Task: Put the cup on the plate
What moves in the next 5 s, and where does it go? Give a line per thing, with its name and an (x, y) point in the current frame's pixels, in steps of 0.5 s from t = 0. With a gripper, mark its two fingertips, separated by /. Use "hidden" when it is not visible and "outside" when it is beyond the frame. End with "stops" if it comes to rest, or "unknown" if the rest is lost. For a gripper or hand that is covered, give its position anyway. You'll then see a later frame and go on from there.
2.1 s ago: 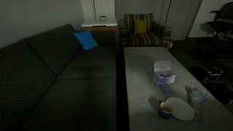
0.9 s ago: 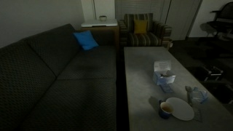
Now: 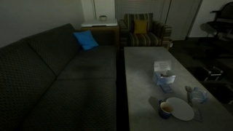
gripper: outside outside outside outside (225, 17)/(212, 11) (201, 44)/(189, 43) (198, 45)/(185, 45) (187, 58)/(175, 59) (173, 71)/(163, 73) (171, 73)/(159, 74) (161, 85)/(148, 85)

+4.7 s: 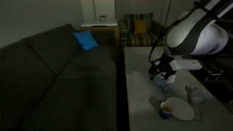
gripper: (165, 79)/(152, 80) (161, 89)/(148, 89) (161, 94)/(148, 95) (163, 98)/(150, 98) (165, 102)/(151, 102) (168, 104)/(153, 104) (167, 103)/(154, 103) (167, 102)/(155, 102) (167, 102)/(156, 103) (162, 103)/(159, 104) (161, 103)/(159, 103)

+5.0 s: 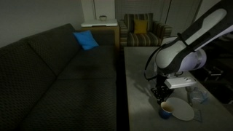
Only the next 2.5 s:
blue cup: (166, 110) (164, 103) (169, 97) (176, 100) (177, 101) (178, 101)
gripper: (161, 103)/(159, 103) (159, 96)/(157, 96) (165, 90)/(163, 90) (173, 94)/(171, 94) (175, 95)/(173, 96) (179, 93)/(168, 94)

